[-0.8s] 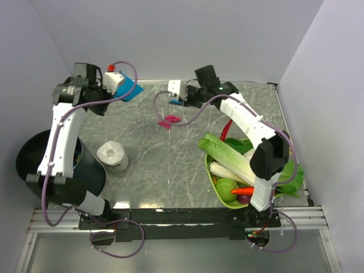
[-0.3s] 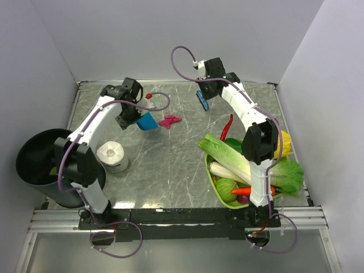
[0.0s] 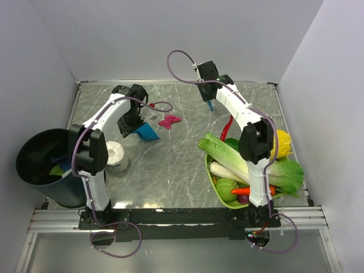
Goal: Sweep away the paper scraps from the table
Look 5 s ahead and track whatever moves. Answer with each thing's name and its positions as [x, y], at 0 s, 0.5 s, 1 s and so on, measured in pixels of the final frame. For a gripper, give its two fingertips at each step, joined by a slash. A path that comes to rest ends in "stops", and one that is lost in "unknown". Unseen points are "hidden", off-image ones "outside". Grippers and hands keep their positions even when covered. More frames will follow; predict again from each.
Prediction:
blue dustpan: [146, 132] [148, 134] [158, 134] [160, 133] [161, 129] [163, 124] [166, 121] [158, 99] [163, 84] [150, 72] [108, 58]
small blue hand brush: [209, 104] [215, 108] [169, 122] [180, 111] [210, 111] [223, 112] [218, 110] [216, 111] [216, 111] stops
pink paper scrap: [169, 121] [169, 121] [159, 128] [161, 129] [167, 125] [173, 123] [177, 119] [169, 94] [166, 83] [151, 72] [111, 58]
robot's left gripper: [124, 135]/[125, 138] [125, 140]/[127, 142] [133, 140]/[135, 142] [137, 140]/[139, 142] [135, 140]/[136, 142] [138, 136]/[139, 139] [142, 138]/[144, 140] [139, 122]/[141, 124] [149, 109]/[152, 110] [142, 98]/[145, 99] [99, 90]/[103, 91]
robot's right gripper: [208, 98]/[209, 98] [209, 106]/[210, 105] [169, 118]/[170, 118] [184, 106]/[184, 106] [221, 103]/[222, 103] [223, 106]/[223, 106] [219, 107]/[220, 106] [217, 107]/[218, 107] [217, 108]/[218, 107] stops

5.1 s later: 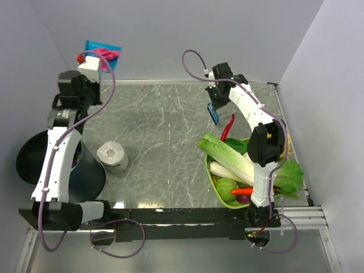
blue dustpan: [102, 57] [49, 63] [23, 96] [28, 141] [20, 126] [35, 98] [96, 75] [148, 113] [155, 123] [157, 121] [158, 122]
small blue hand brush: [213, 113] [210, 115] [208, 119] [203, 123] [201, 124] [202, 123] [207, 118] [215, 111] [208, 121] [204, 120] [201, 123]
pink paper scrap: [106, 56] [53, 63] [29, 96] [40, 134] [63, 145] [77, 151] [77, 151] hidden hidden hidden hidden
robot's left gripper: [96, 90]/[99, 90] [51, 99]/[56, 99] [29, 132]/[35, 132] [24, 174]/[29, 175] [13, 177]/[17, 180] [13, 132]/[18, 134] [97, 97]/[100, 99] [134, 128]/[137, 130] [141, 137]/[144, 138] [142, 133]/[144, 134] [139, 134]/[147, 138]
robot's right gripper: [214, 109]/[215, 109] [211, 111]/[212, 111] [209, 115]/[210, 114] [204, 119]/[205, 118] [204, 119]/[204, 119] [202, 120]/[203, 120] [208, 113]/[209, 112] [218, 110]/[219, 110] [204, 112]/[204, 111] [202, 113]/[202, 112] [201, 125]/[204, 117]

